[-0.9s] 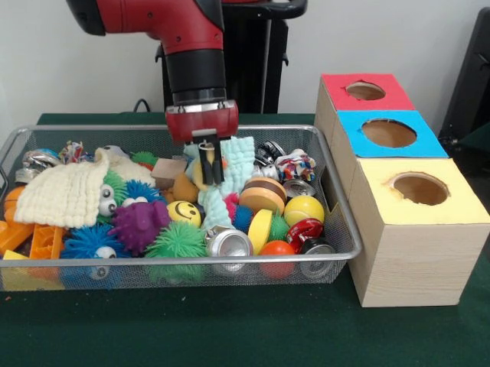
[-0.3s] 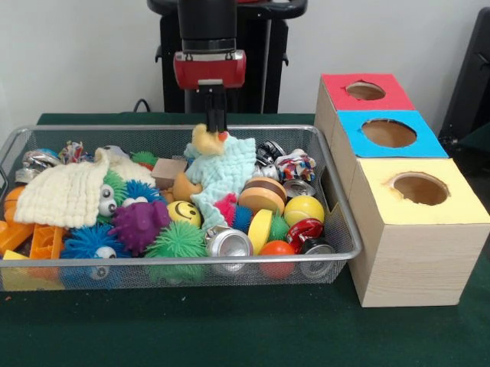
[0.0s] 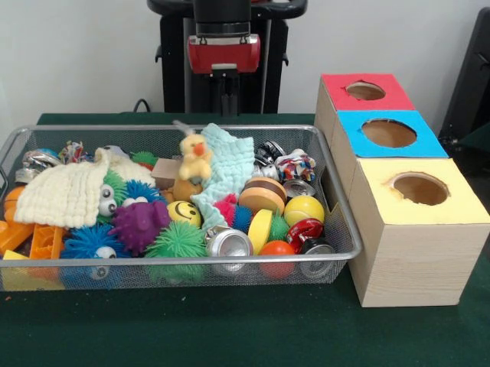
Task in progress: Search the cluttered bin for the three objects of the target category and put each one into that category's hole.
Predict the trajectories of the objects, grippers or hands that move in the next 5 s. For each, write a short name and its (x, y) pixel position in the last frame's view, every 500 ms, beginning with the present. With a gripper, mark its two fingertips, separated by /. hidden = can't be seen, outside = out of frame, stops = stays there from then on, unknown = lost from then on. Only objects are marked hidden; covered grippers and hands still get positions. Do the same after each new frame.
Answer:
yellow plush duck: (195, 158) (159, 171) stops
gripper: (223, 120)/(223, 120) (242, 109)/(242, 109) (246, 108)/(246, 108) (250, 111)/(250, 111) (251, 112)/(251, 112) (252, 113)/(252, 113) (249, 123)/(249, 123) (242, 142)/(242, 142) (241, 149)/(241, 149) (237, 147)/(237, 147) (224, 136)/(224, 136)

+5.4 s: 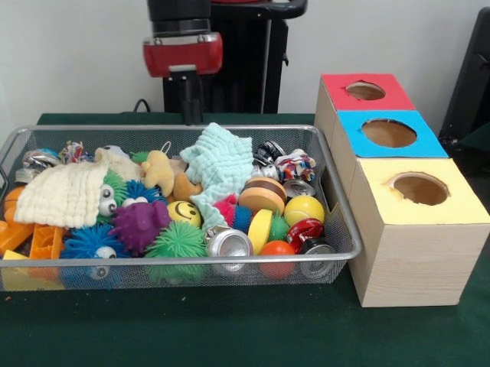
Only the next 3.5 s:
gripper: (164, 120)/(164, 120) (125, 110)/(102, 111) (157, 112)/(128, 114) (208, 104)/(178, 106) (329, 87)/(300, 91) (368, 78)/(341, 81) (309, 81)/(280, 83) (273, 87)/(244, 88)

